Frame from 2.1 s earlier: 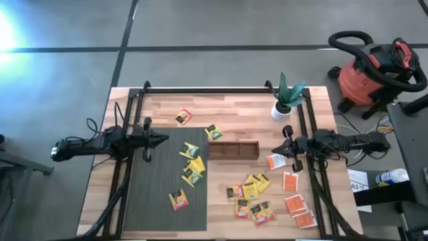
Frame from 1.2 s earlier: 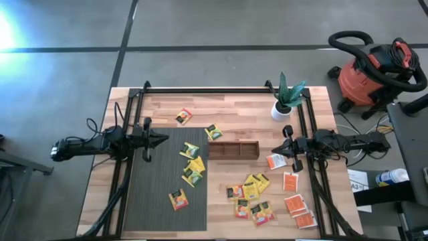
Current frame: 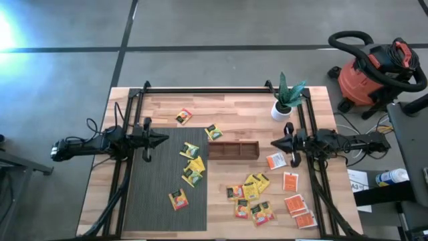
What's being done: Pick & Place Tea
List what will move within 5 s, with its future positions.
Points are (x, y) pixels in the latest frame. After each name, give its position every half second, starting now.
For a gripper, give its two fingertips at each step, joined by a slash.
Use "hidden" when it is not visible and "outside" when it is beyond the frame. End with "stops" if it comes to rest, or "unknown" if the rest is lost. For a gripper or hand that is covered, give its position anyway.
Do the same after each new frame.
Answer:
robot's right gripper: (271, 142)/(271, 142) (274, 124)/(274, 124) (279, 116)/(279, 116) (276, 116)/(276, 116) (272, 118)/(272, 119) (271, 114)/(272, 116) (265, 116)/(265, 116) (259, 134)/(264, 132) (277, 154)/(282, 151) stops

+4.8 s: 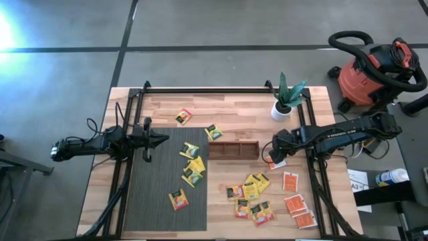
orange and yellow tea bag: (184, 116) (184, 116) (184, 116) (184, 116) (184, 116) (184, 116) (184, 116) (184, 116) (183, 118) (187, 121) (191, 123)
robot's left gripper: (170, 138)/(170, 138) (168, 136)/(168, 136) (161, 116)/(161, 116) (167, 117)/(167, 117) (169, 108)/(171, 108) (176, 106)/(176, 106) (180, 109)/(180, 109) (178, 116)/(178, 116) (177, 118)/(177, 118) (181, 120)/(181, 120) (187, 124)/(187, 124)
robot's right gripper: (279, 154)/(284, 151) (277, 154)/(282, 151) (267, 142)/(272, 139) (255, 128)/(260, 126) (248, 123)/(253, 120) (228, 122)/(233, 120) (211, 114)/(215, 111) (207, 116)/(210, 115) (201, 114)/(204, 113) (199, 113)/(203, 112) (204, 113)/(208, 112)

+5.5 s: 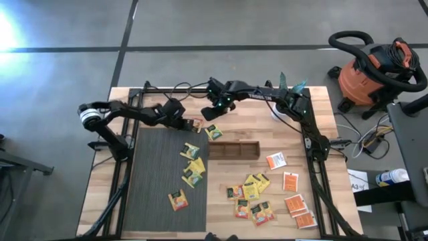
orange and yellow tea bag: (196, 125) (201, 120) (207, 118) (212, 117) stops
robot's left gripper: (192, 127)/(192, 127) (195, 123)/(195, 123) (205, 120)/(205, 120) (207, 119)/(207, 119) (211, 119)/(211, 119) (213, 120)/(213, 120) (213, 119)/(213, 119) (213, 119)/(213, 119) (213, 119)/(213, 119) (212, 112)/(212, 112) (206, 115)/(206, 115)
robot's right gripper: (210, 119)/(214, 118) (214, 118)/(218, 116) (218, 112)/(223, 109) (222, 110)/(226, 109) (218, 110)/(222, 109) (217, 114)/(221, 113) (216, 114)/(218, 113) (217, 114)/(218, 114) (217, 113)/(217, 113) (217, 109)/(217, 109) (219, 109)/(220, 109)

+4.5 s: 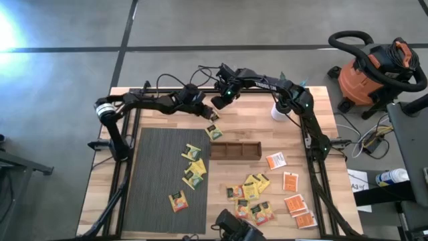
orange and yellow tea bag: (212, 115) (213, 115) (215, 112) (216, 112) (216, 111) (217, 110) (222, 104) (216, 109) (213, 112) (216, 112) (226, 121)
robot's left gripper: (212, 112)/(212, 112) (206, 115)/(206, 115) (208, 116)/(208, 116) (209, 116)/(209, 116) (210, 115)/(210, 115) (210, 115)/(210, 115) (210, 97)/(210, 97) (212, 92)/(212, 92) (212, 101)/(212, 101) (210, 105)/(210, 105) (208, 112)/(208, 112)
robot's right gripper: (217, 109)/(217, 109) (219, 109)/(220, 109) (223, 111)/(228, 110) (220, 111)/(225, 110) (217, 111)/(221, 110) (220, 111)/(220, 111) (227, 106)/(227, 106) (221, 114)/(221, 114) (217, 112)/(217, 112) (218, 111)/(218, 111) (238, 123)/(238, 123)

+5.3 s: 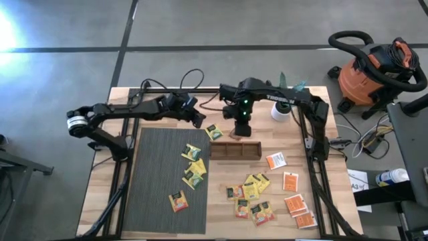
orange and yellow tea bag: (236, 134) (237, 144) (235, 145) (234, 146) (233, 145) (234, 145) (235, 144) (235, 144) hidden hidden hidden
robot's left gripper: (205, 117)/(205, 117) (192, 122)/(192, 122) (185, 122)/(185, 122) (185, 122)/(185, 122) (185, 122)/(185, 122) (185, 123)/(185, 123) (181, 133)/(181, 133) (183, 145)/(183, 145) (183, 154)/(183, 154) (185, 160)/(185, 160) (180, 168)/(180, 168)
robot's right gripper: (238, 133)/(238, 133) (238, 140)/(238, 140) (235, 142)/(235, 142) (231, 141)/(231, 141) (232, 142)/(232, 141) (231, 141)/(232, 136) (226, 132)/(227, 127) (217, 137)/(218, 132) (203, 150)/(205, 146) (213, 172)/(214, 167) (198, 174)/(200, 169)

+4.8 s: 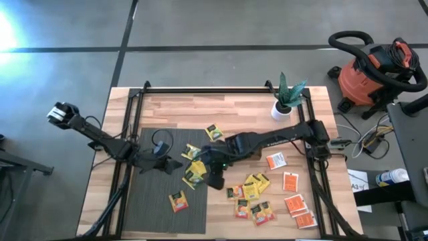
green and yellow tea bag: (193, 179) (193, 179) (193, 179) (193, 179) (193, 178) (193, 177) (193, 175) (193, 173) (196, 157) (195, 137) (187, 141)
robot's left gripper: (183, 166)/(183, 166) (177, 173)/(177, 173) (182, 180)/(182, 180) (185, 178)/(185, 178) (185, 178)/(185, 178) (185, 178)/(185, 178) (185, 178)/(185, 178) (187, 176)/(187, 176) (185, 153)/(185, 153) (175, 134)/(174, 136) (180, 144)/(179, 148)
robot's right gripper: (207, 173)/(209, 168) (193, 178)/(196, 173) (195, 178)/(198, 175) (198, 180)/(202, 177) (200, 181)/(206, 178) (197, 179)/(202, 176) (194, 180)/(199, 178) (196, 181)/(197, 181) (201, 163)/(201, 163) (199, 143)/(199, 143) (192, 147)/(192, 147)

